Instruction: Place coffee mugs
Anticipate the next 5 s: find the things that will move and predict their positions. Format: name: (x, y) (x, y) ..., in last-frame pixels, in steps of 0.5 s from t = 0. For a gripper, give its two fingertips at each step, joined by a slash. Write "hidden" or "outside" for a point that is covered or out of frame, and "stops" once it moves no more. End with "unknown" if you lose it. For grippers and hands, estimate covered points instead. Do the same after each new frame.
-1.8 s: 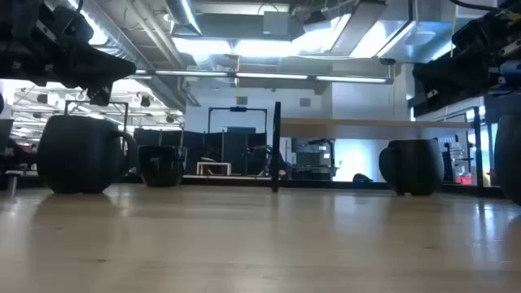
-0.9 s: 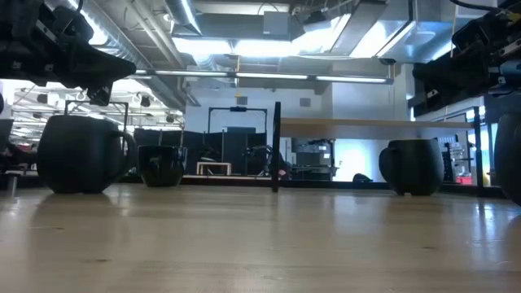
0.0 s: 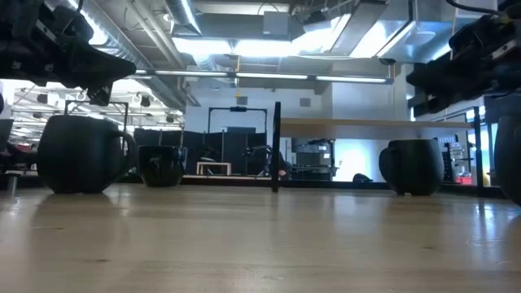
robot's left gripper: (135, 69)/(134, 69) (138, 63)/(137, 62) (141, 39)/(141, 38) (136, 22)/(135, 21) (150, 7)/(150, 6) (182, 10)/(182, 9) outside (208, 9)/(208, 8) (208, 8)/(209, 7) (208, 19)/(208, 18) (208, 20)/(208, 19)
robot's right gripper: (410, 80)/(408, 82) (400, 88)/(399, 90) (406, 41)/(404, 45) (404, 30)/(403, 34) (376, 32)/(376, 35) (367, 29)/(368, 32) outside/(375, 2) (402, 67)/(405, 78) (443, 38)/(439, 61) (428, 68)/(424, 75) (421, 105)/(417, 102)

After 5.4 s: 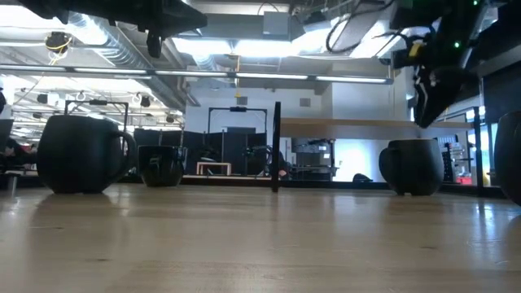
round matte black mug: (413, 167) (413, 167) (413, 167) (412, 165) (406, 156) (399, 147) (397, 139) (391, 144) (382, 158) stops
robot's right gripper: (422, 129)/(418, 126) (420, 143)/(418, 138) (422, 153)/(416, 149) (422, 155)/(419, 153) (423, 155)/(422, 155) (414, 136)/(414, 136) (420, 113)/(420, 113) (425, 114)/(425, 114) (413, 137)/(412, 137) (411, 122)/(397, 127) (399, 63)/(405, 74)

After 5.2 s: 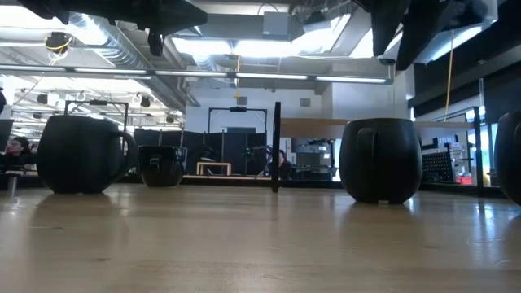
round matte black mug: (381, 160) (381, 160) (383, 161) (386, 161) (387, 158) (418, 145) (414, 160) (408, 161) stops
robot's left gripper: (208, 18)/(208, 17) (208, 13)/(208, 12) (207, 11)/(207, 10) (207, 10)/(207, 9) (207, 10)/(207, 9) (207, 10)/(207, 9) (207, 10)/(207, 9) (207, 13)/(207, 12) (223, 46)/(222, 44) (295, 72)/(296, 52) (344, 121)/(350, 100)
robot's right gripper: (376, 60)/(397, 72) (355, 124)/(383, 129) (347, 146)/(373, 151) (388, 142)/(402, 143) (390, 136)/(397, 136) (396, 84)/(399, 84) (391, 70)/(391, 70) (345, 67)/(360, 79) (394, 27)/(405, 51) outside/(451, 32) outside/(479, 6)

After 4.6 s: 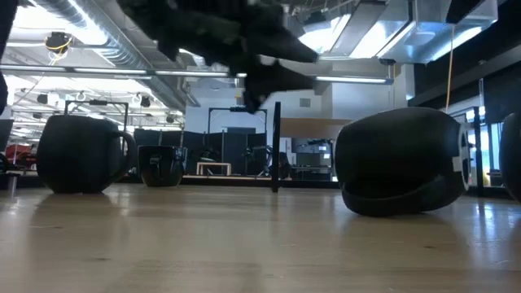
round matte black mug: (402, 161) (406, 161) (410, 160) (394, 160) (272, 117) (208, 127) (206, 152) (213, 154) stops
robot's left gripper: (316, 83)/(319, 60) (343, 130)/(351, 111) (371, 130)/(377, 109) (383, 138)/(384, 136) (273, 86)/(273, 85) (216, 121)/(216, 120) (219, 132)/(221, 129) (223, 113)/(230, 102) (184, 23)/(181, 10) (166, 105)/(163, 99) (189, 141)/(187, 139)
robot's right gripper: outside/(455, 21) outside/(485, 5) outside/(483, 6) outside/(474, 7) outside/(468, 8) outside/(462, 8) outside/(467, 11) outside/(467, 11) outside (268, 68)/(295, 89) (252, 112)/(279, 123)

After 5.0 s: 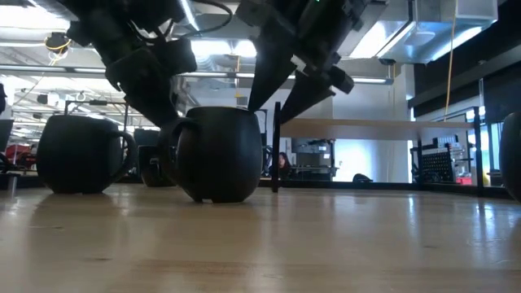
round matte black mug: (213, 154) (224, 155) (225, 155) (225, 155) (224, 155) (220, 155) (224, 146) (265, 102) (328, 58) (361, 69) (394, 80)
robot's left gripper: (188, 141)/(186, 139) (186, 137)/(181, 133) (171, 129)/(166, 124) (170, 102)/(164, 95) (170, 102)/(164, 96) (170, 102)/(164, 95) (170, 102)/(164, 95) (166, 63)/(160, 55) (164, 51)/(158, 41) (177, 44)/(173, 35) (189, 37)/(188, 28)
robot's right gripper: (252, 111)/(279, 122) (268, 129)/(290, 133) (262, 62)/(288, 84) (231, 76)/(271, 96) (219, 123)/(260, 137) (236, 145)/(249, 148) (239, 143)/(246, 145) (280, 73)/(286, 76) (351, 25)/(357, 27) (394, 40)/(399, 42) (417, 65)/(422, 66)

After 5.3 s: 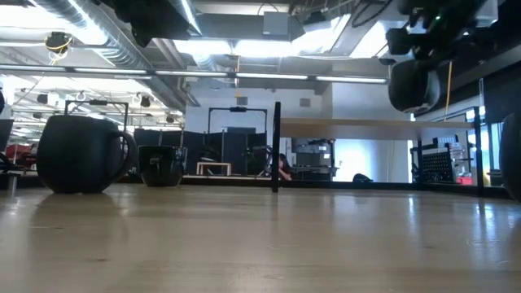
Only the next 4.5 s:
round matte black mug: (414, 86) (410, 96) (410, 103) stops
robot's right gripper: (413, 71)/(418, 72) (406, 89)/(410, 89) (410, 94)/(415, 94) (407, 95)/(411, 95) (405, 97)/(415, 97) (410, 96)/(423, 94) (410, 94)/(431, 90) (413, 98)/(434, 94) (408, 79)/(428, 77) (378, 43)/(391, 53)

